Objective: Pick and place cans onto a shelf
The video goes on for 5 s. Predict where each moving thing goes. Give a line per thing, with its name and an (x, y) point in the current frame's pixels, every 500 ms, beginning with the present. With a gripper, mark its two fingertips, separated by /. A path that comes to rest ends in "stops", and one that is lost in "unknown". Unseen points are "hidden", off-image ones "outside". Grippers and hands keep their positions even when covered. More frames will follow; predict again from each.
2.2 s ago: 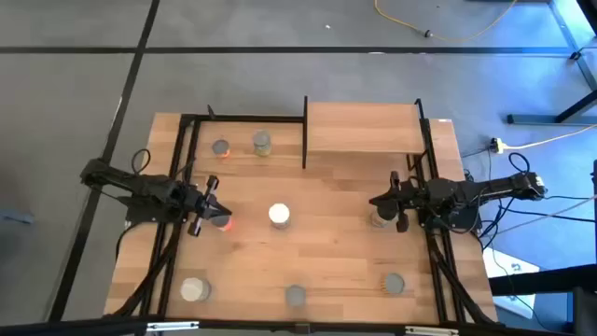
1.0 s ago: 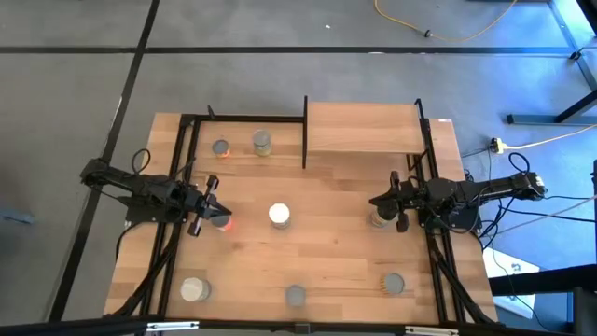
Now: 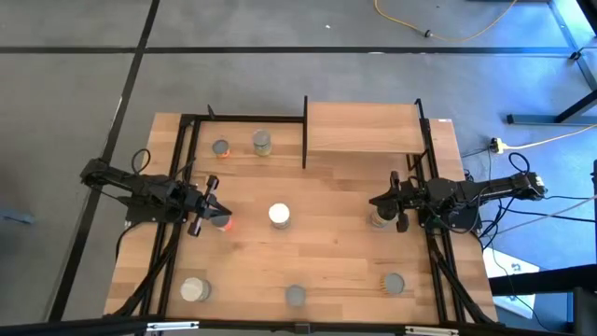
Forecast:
robot's left gripper: (232, 214)/(232, 214) (232, 214)/(232, 214) (232, 214)/(232, 214) (231, 184)/(231, 184) (222, 163)/(222, 163) (226, 165)/(226, 165) (228, 162)/(228, 162) (231, 154)/(231, 154) (220, 146)/(220, 146) (213, 152)/(216, 154) (232, 138)/(235, 141)
robot's right gripper: (369, 202)/(369, 201) (369, 202)/(369, 201) (369, 202)/(369, 201) (369, 202)/(369, 201) (369, 202)/(369, 201) (374, 192)/(374, 191) (396, 161)/(396, 160) (395, 156)/(395, 155) stops

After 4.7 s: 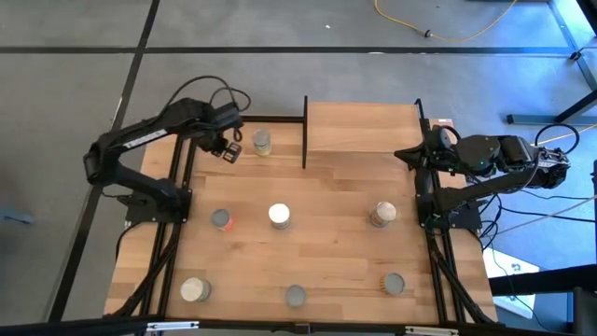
yellow-green labeled can: (262, 143) (262, 143) (262, 143) (262, 143) (264, 142) (266, 140) (267, 138) (276, 115) (295, 88) (320, 103) (317, 121)
robot's left gripper: (216, 147)/(219, 149) (248, 139)/(250, 142) (254, 144)/(254, 147) (256, 145)/(256, 148) (258, 143)/(258, 146) (258, 143)/(257, 146) (258, 148)/(258, 148) (267, 116)/(267, 116) (285, 90)/(285, 90) (312, 109)/(312, 109) (309, 124)/(309, 124)

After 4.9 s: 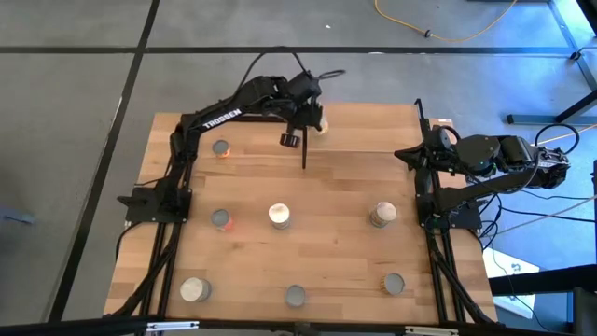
robot's left gripper: (309, 123)/(309, 123) (310, 129)/(310, 129) (313, 127)/(313, 127) (315, 126)/(314, 127) (315, 117)/(315, 118) (298, 106)/(298, 106) (273, 96)/(273, 96) (262, 96)/(262, 96) (262, 95)/(262, 95) (260, 91)/(260, 91) (256, 90)/(256, 90)
robot's right gripper: (393, 155)/(394, 154) (393, 155)/(394, 154) (393, 155)/(394, 154) (393, 155)/(394, 154) (391, 151)/(391, 150) (372, 139)/(372, 138) (338, 143)/(338, 143) (318, 145)/(318, 144) (318, 132)/(318, 131) (320, 120)/(320, 119) (320, 122)/(320, 122)

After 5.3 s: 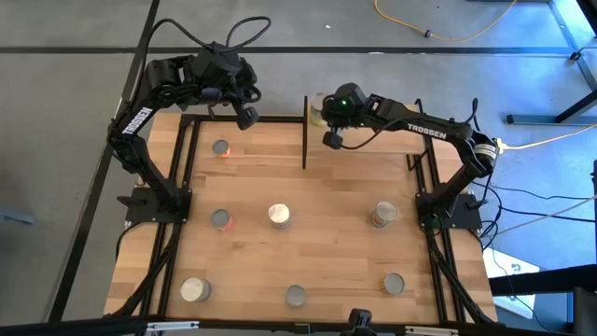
robot's left gripper: (255, 91)/(255, 91) (255, 91)/(255, 91) (255, 91)/(255, 91) (251, 109)/(251, 109) (260, 137)/(260, 137) (261, 146)/(261, 146) (261, 144)/(261, 144) stops
robot's right gripper: (324, 119)/(324, 118) (321, 112)/(322, 112) (320, 117)/(320, 116) (335, 126)/(335, 125) (351, 143)/(351, 141) (371, 173)/(370, 167) (388, 210)/(388, 204) (385, 225)/(385, 220) (381, 223)/(382, 218) stops

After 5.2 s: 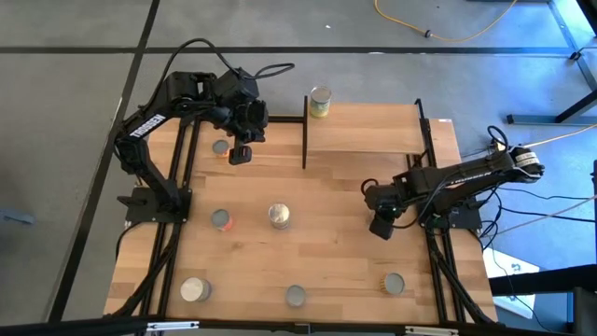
robot's right gripper: (378, 222)/(380, 218) (378, 219)/(378, 219) (377, 213)/(377, 213) (376, 212)/(376, 212) (374, 214)/(374, 213) (374, 214)/(375, 212) (371, 215)/(371, 214) (370, 216)/(372, 212) (370, 217)/(372, 213) (373, 214)/(375, 210) (372, 211)/(374, 206)

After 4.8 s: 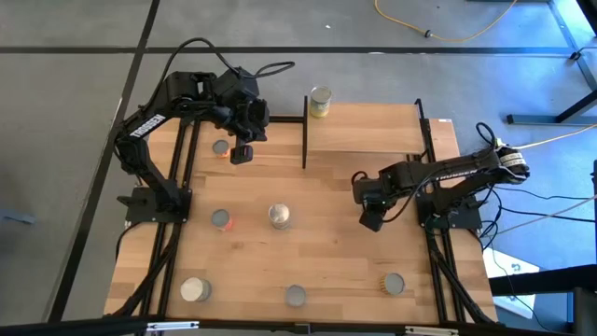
brown labeled can: hidden hidden hidden hidden hidden hidden hidden (362, 164) (342, 136) (328, 131) hidden
robot's right gripper: (372, 211)/(374, 206) (372, 211)/(374, 207) (370, 213)/(373, 208) (370, 214)/(373, 210) (371, 209)/(371, 209) (374, 203)/(374, 203) (378, 193)/(378, 193) (368, 164)/(368, 164) (347, 139)/(347, 139) (333, 138)/(333, 138) (333, 138)/(334, 137)

